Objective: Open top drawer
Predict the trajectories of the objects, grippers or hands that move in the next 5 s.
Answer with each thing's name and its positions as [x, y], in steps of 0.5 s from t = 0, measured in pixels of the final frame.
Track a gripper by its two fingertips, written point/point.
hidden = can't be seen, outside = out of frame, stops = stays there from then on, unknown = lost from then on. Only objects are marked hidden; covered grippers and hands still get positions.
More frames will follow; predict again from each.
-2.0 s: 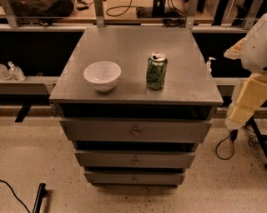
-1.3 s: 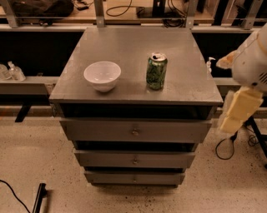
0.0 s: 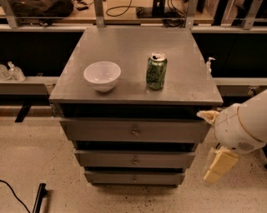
gray top drawer: [135, 128] [135, 128] [135, 128] [135, 128] [135, 128] [135, 128] [135, 129] [135, 134] [135, 140] stops
robot gripper: [197, 114]/[206, 183] [186, 116]/[193, 180] [175, 119]/[180, 177] [168, 118]/[173, 171] [170, 113]/[176, 161] [170, 115]/[173, 152] [168, 118]/[168, 144] [166, 131]/[168, 142] [166, 143]/[168, 151] [165, 131]/[169, 158] [166, 119]/[175, 169]

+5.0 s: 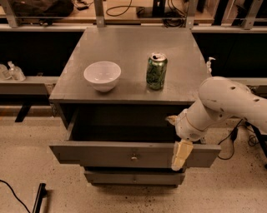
gray top drawer: [135, 139] [135, 139] [135, 140] [135, 140] [135, 142] [135, 148] [135, 151] stops
robot gripper: [166, 119]/[175, 169] [165, 121]/[174, 171] [162, 129]/[172, 176] [159, 140]/[168, 181] [155, 147]/[162, 173] [157, 158]/[162, 174] [158, 163]/[162, 174] [156, 153]/[165, 175] [149, 124]/[174, 180] [151, 119]/[173, 171] [158, 129]/[170, 155]

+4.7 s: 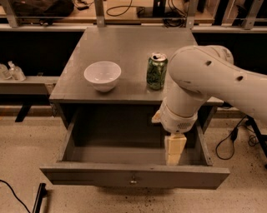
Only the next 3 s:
gray top drawer: [135, 151] [135, 151] [135, 151] [135, 151] [135, 153] [134, 157] [134, 160]
robot gripper: [152, 121]/[171, 165] [161, 132]/[169, 150] [165, 142]/[168, 151] [165, 152]/[167, 158] [160, 161]/[162, 167] [156, 168]/[159, 173] [156, 170]/[159, 175]

